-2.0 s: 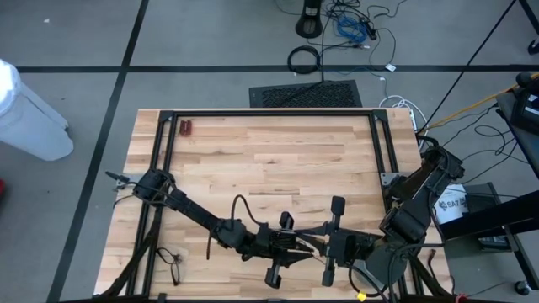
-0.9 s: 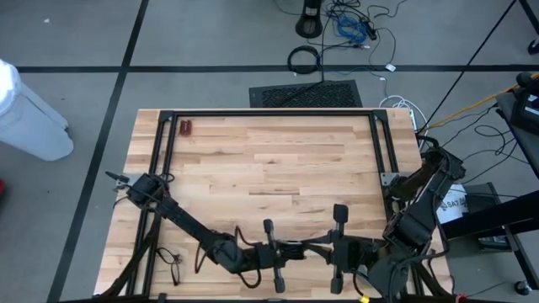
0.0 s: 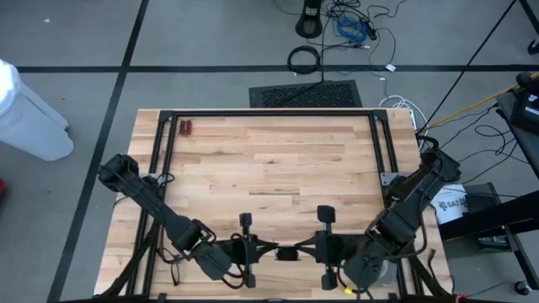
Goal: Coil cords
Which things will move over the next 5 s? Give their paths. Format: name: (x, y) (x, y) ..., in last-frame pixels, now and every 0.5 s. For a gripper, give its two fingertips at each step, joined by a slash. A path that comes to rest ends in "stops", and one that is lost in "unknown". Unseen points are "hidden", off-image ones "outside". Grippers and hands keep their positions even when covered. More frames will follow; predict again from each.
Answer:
round black device with thin cord: (287, 253) (287, 252) (287, 252) (286, 252) (286, 252) (285, 253) (284, 253) (286, 257) (291, 264) (288, 262) (278, 255)
robot's left gripper: (278, 244)/(278, 244) (276, 243)/(276, 243) (272, 252)/(272, 260) (276, 260)/(277, 268) (297, 263)/(299, 272) (306, 259)/(307, 273) (306, 260)/(307, 270) (302, 265)/(302, 265) (285, 263)/(285, 263) (271, 260)/(271, 261) (262, 255)/(262, 256)
robot's right gripper: (296, 246)/(296, 246) (296, 245)/(296, 245) (296, 246)/(296, 246) (295, 245)/(295, 245) (294, 246)/(294, 246) (293, 246)/(293, 246) (292, 246)/(292, 246) (293, 247)/(293, 247) (302, 256)/(302, 256) (297, 260)/(297, 260) (286, 253)/(286, 253)

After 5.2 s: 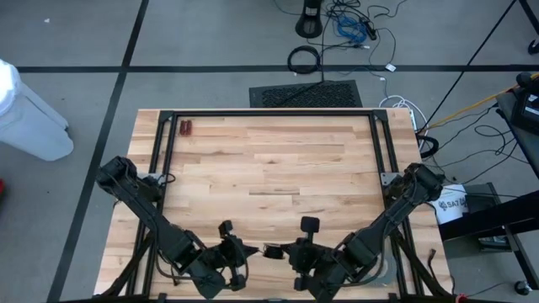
round black device with thin cord: (273, 252) (267, 236) (266, 228) (265, 225) (264, 225) (264, 221) (267, 221) (269, 224) stops
robot's left gripper: (258, 249)/(258, 249) (259, 247)/(259, 247) (262, 238)/(262, 238) (255, 236)/(256, 237) (254, 235)/(255, 236) (255, 225)/(256, 226) (258, 222)/(258, 222) (258, 220)/(258, 220) (260, 231)/(261, 234) (253, 237)/(256, 249) (241, 238)/(244, 251)
robot's right gripper: (282, 245)/(282, 245) (274, 230)/(274, 230) (272, 222)/(272, 222) (273, 220)/(273, 220) (271, 220)/(271, 220) (270, 217)/(270, 217) (272, 218)/(272, 218) (274, 223)/(274, 223) (275, 224)/(275, 224) (276, 223)/(276, 223) (276, 219)/(276, 219)

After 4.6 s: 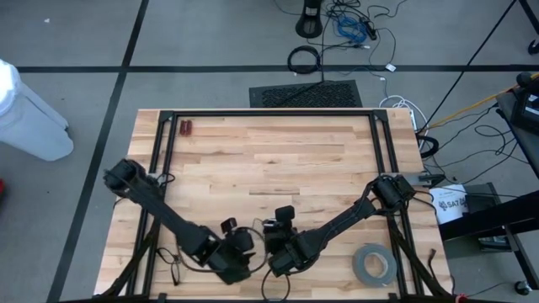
round black device with thin cord: (272, 227) (271, 224) (268, 220) (266, 222) (265, 227) (263, 236) (263, 236) (262, 233) (260, 221) (255, 208) (254, 206)
robot's left gripper: (252, 239)/(255, 251) (240, 238)/(244, 250) (240, 234)/(244, 247) (239, 234)/(243, 247) (238, 237)/(241, 250) (236, 240)/(239, 254) (233, 245)/(235, 259) (230, 246)/(233, 260) (233, 239)/(236, 252) (218, 215)/(223, 228) (214, 202)/(220, 214)
robot's right gripper: (276, 222)/(276, 222) (276, 218)/(276, 218) (275, 215)/(275, 214) (274, 219)/(274, 215) (275, 230)/(274, 222) (278, 236)/(278, 228) (264, 249)/(264, 245) (263, 249)/(263, 249) (263, 232)/(263, 232) (262, 211)/(262, 211) (284, 216)/(284, 216)

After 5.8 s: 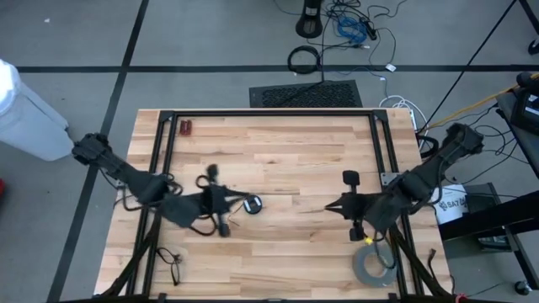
robot's left gripper: (247, 191)/(247, 192) (266, 179)/(266, 179) (237, 174)/(237, 174) (227, 180)/(227, 180) (221, 179)/(221, 179) (217, 178)/(217, 178) (215, 178)/(215, 179) (212, 184)/(212, 184) stops
robot's right gripper: (326, 207)/(326, 207) (319, 214)/(319, 214) (319, 208)/(319, 208) (320, 204)/(320, 204) (321, 201)/(321, 201) (323, 199)/(323, 199) (327, 198)/(327, 198) (332, 194)/(332, 194) (334, 191)/(334, 191) (337, 187)/(337, 187) (336, 181)/(336, 181)

